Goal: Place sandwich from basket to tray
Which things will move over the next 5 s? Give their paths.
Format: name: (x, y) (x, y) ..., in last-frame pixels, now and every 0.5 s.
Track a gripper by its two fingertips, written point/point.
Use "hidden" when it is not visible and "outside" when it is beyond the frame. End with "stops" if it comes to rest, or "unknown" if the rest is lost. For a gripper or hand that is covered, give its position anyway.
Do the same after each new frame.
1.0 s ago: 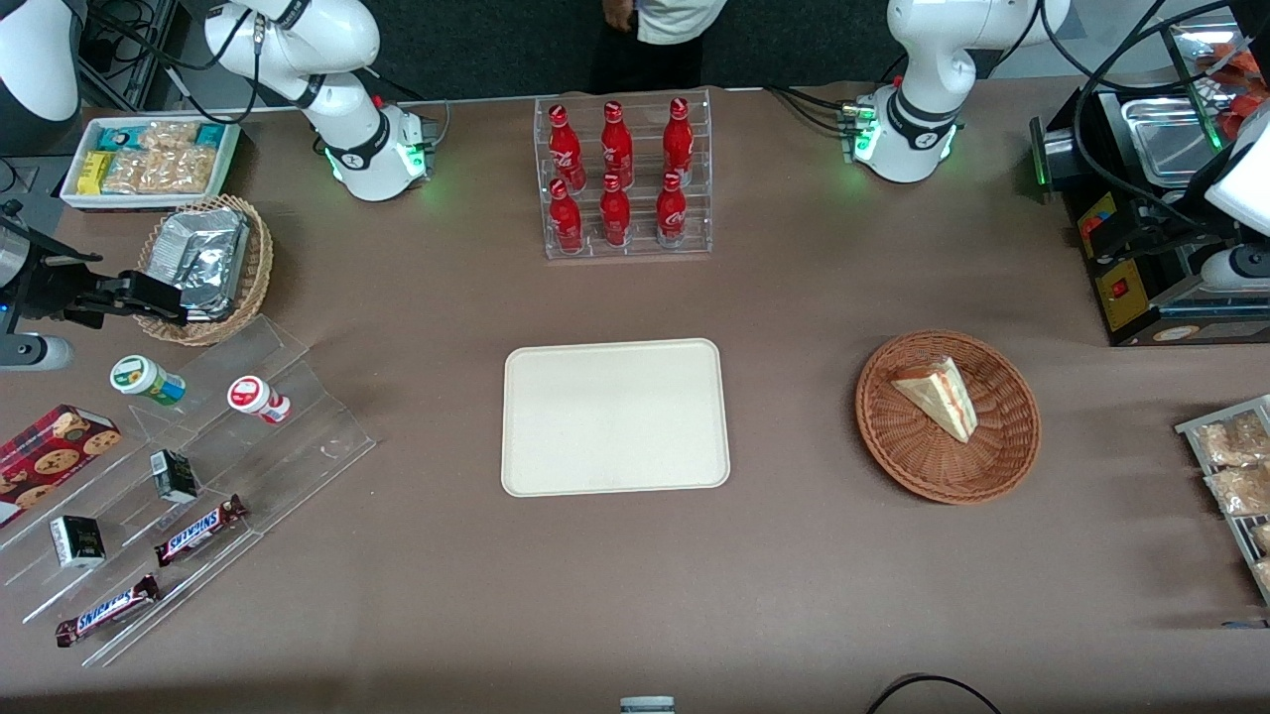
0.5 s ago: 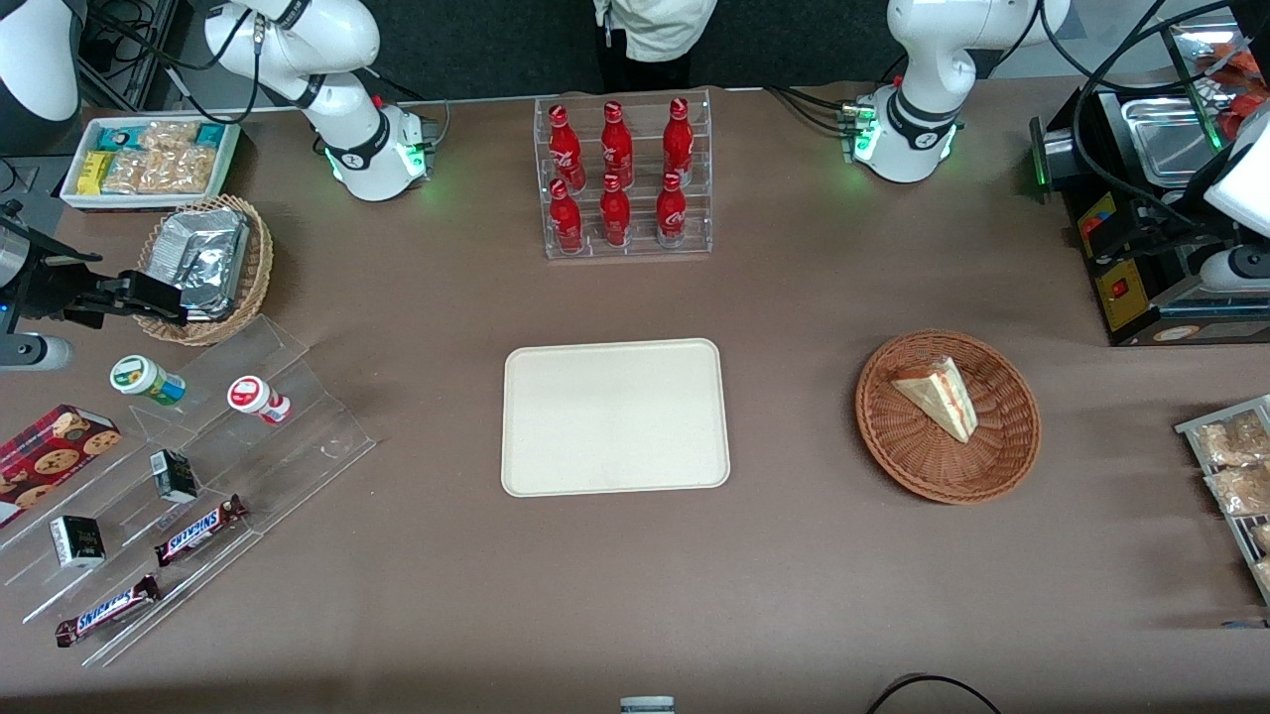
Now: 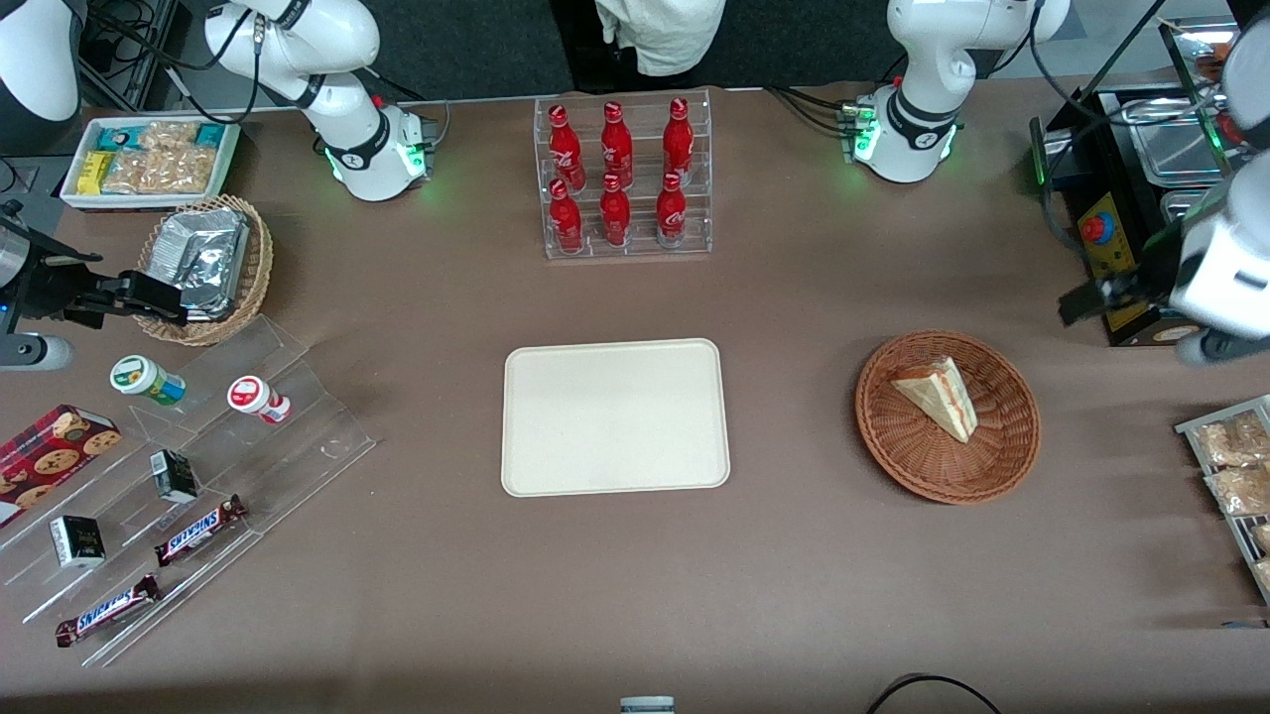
wrapped triangular sandwich: (939, 397) (939, 397) (939, 397) (939, 397) (939, 397) (942, 399) (939, 402) (874, 409) (758, 413) (678, 420) (640, 414)
gripper: (1068, 316)/(1144, 294) (991, 392)/(1042, 353) (950, 407)/(987, 365) (934, 401)/(965, 360) (926, 405)/(951, 371) (932, 397)/(941, 385) (942, 395)/(948, 388) (867, 401)/(875, 393) (741, 393)/(751, 388) (659, 401)/(669, 398) (631, 400)/(640, 398)

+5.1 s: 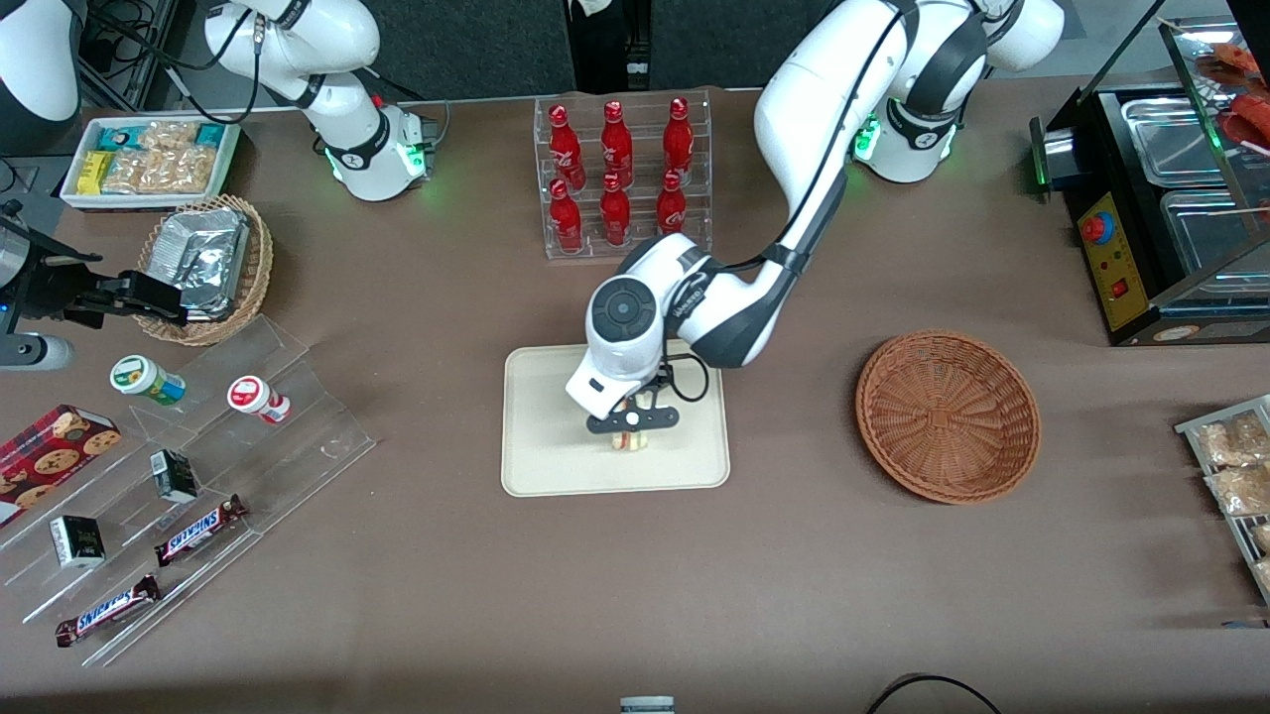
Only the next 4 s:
gripper: (624, 395)/(634, 394) (624, 396)/(633, 395) (608, 402)/(639, 399) (638, 410)/(696, 402) (741, 392)/(801, 388) (871, 364)/(933, 366) (1005, 320)/(1074, 322) (1052, 287)/(1129, 289) (1077, 281)/(1160, 281)

